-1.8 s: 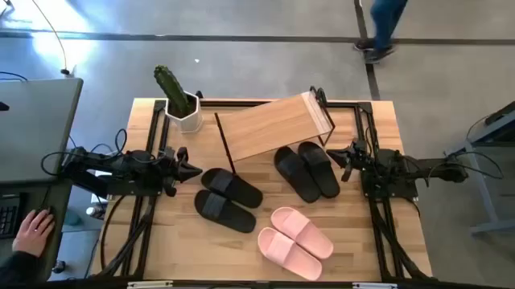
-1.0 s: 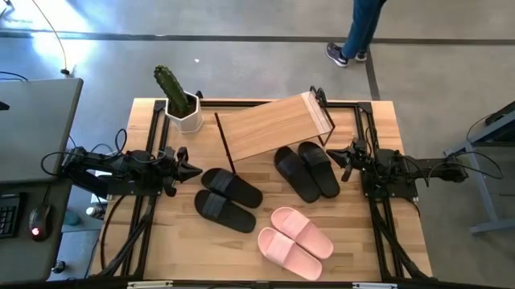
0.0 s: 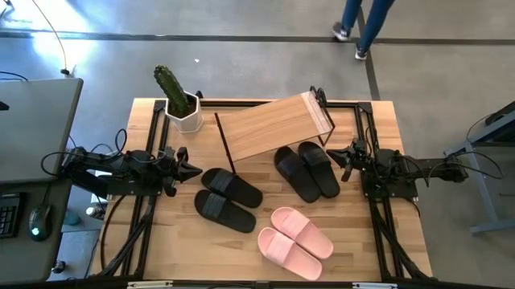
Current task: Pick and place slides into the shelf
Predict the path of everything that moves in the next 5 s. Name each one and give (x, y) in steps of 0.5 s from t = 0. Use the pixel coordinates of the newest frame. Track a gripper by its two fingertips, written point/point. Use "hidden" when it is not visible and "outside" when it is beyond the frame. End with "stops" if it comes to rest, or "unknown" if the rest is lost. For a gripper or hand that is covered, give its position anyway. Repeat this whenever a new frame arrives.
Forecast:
robot's left gripper: (203, 173)/(202, 173) (203, 171)/(203, 171) (200, 162)/(200, 162) (195, 155)/(195, 155) (181, 152)/(180, 152) (166, 150)/(165, 150) (207, 180)/(207, 180) (206, 195)/(206, 195) (205, 202)/(205, 202) (205, 203)/(205, 203) (211, 207)/(211, 207)
robot's right gripper: (326, 151)/(326, 151) (326, 151)/(326, 151) (326, 151)/(326, 151) (326, 151)/(326, 151) (326, 151)/(326, 151) (354, 153)/(354, 153) (367, 151)/(367, 151) (377, 146)/(377, 146) (347, 166)/(347, 166) (316, 214)/(316, 214) (340, 218)/(340, 218)

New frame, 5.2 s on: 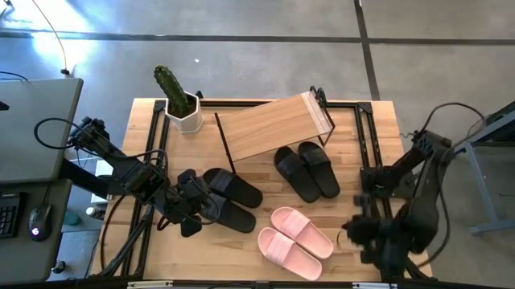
pink slide sandal: (302, 232) (302, 232) (302, 232) (302, 232) (302, 232) (302, 232) (303, 233) (301, 217) (294, 174) (287, 132) (280, 110)
robot's right gripper: (343, 227)/(343, 227) (319, 228)/(318, 221) (312, 229)/(312, 219) (304, 233)/(304, 223) (304, 227)/(303, 218) (295, 226)/(294, 220) (294, 222)/(294, 221) (299, 220)/(299, 220) (303, 185)/(303, 185) (288, 115)/(288, 115) (276, 90)/(276, 90)

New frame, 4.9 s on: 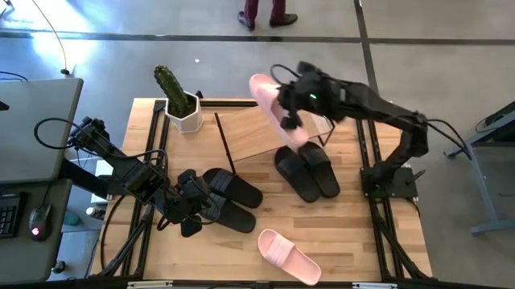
pink slide sandal: (278, 111) (289, 109) (294, 112) (294, 116) (295, 119) stops
robot's right gripper: (277, 90)/(277, 90) (287, 96)/(287, 96) (292, 98)/(292, 98) (293, 102)/(293, 102) (293, 107)/(293, 106) (292, 110)/(293, 105) (294, 114)/(295, 106) (297, 115)/(298, 107) (303, 135)/(304, 126) (336, 201)/(332, 191) (318, 250)/(313, 242)

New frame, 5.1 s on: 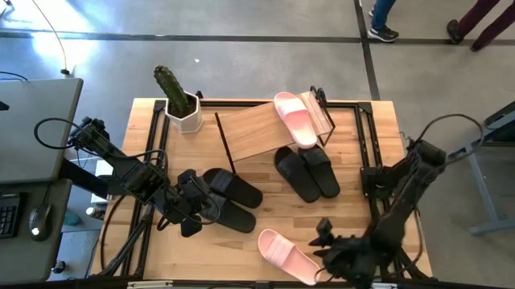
pink slide sandal: (289, 257) (289, 257) (287, 256) (286, 255) (296, 260) (290, 197) (278, 142) (267, 112) (268, 114) (270, 119) (271, 122)
robot's right gripper: (313, 253)/(309, 245) (295, 252)/(291, 245) (287, 246)/(285, 238) (285, 245)/(284, 243) (290, 244)/(290, 243) (295, 187)/(295, 187) (285, 104)/(285, 104) (270, 98)/(270, 98) (274, 104)/(274, 104) (276, 106)/(276, 106) (279, 109)/(279, 109)

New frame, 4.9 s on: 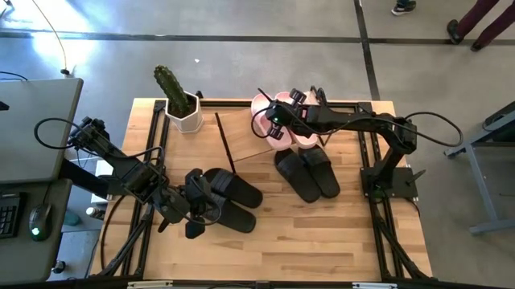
robot's right gripper: (278, 109)/(278, 109) (279, 111)/(279, 111) (278, 111)/(278, 111) (280, 114)/(280, 114) (280, 113)/(280, 113) (280, 114)/(280, 112) (279, 116)/(281, 111) (281, 118)/(283, 111) (284, 121)/(286, 114) (305, 135)/(307, 127) (341, 160)/(342, 152)

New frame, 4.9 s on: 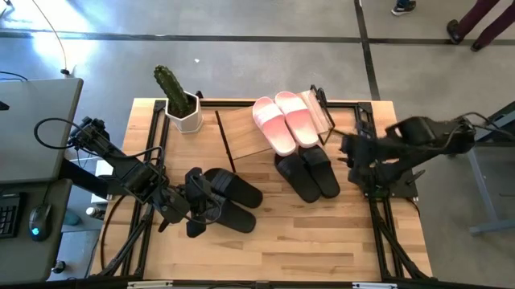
black slide sandal: (319, 169) (319, 169) (319, 169) (319, 169) (318, 167) (319, 165) (319, 161) (315, 156) (311, 151) (308, 145) (308, 142)
robot's right gripper: (338, 159)/(339, 152) (343, 190)/(344, 183) (342, 207)/(342, 200) (339, 204)/(339, 197) (333, 198)/(333, 192) (330, 193)/(330, 189) (329, 186)/(329, 186) (325, 176)/(325, 176) (314, 171)/(314, 171) (314, 161)/(314, 161) (315, 159)/(315, 159)

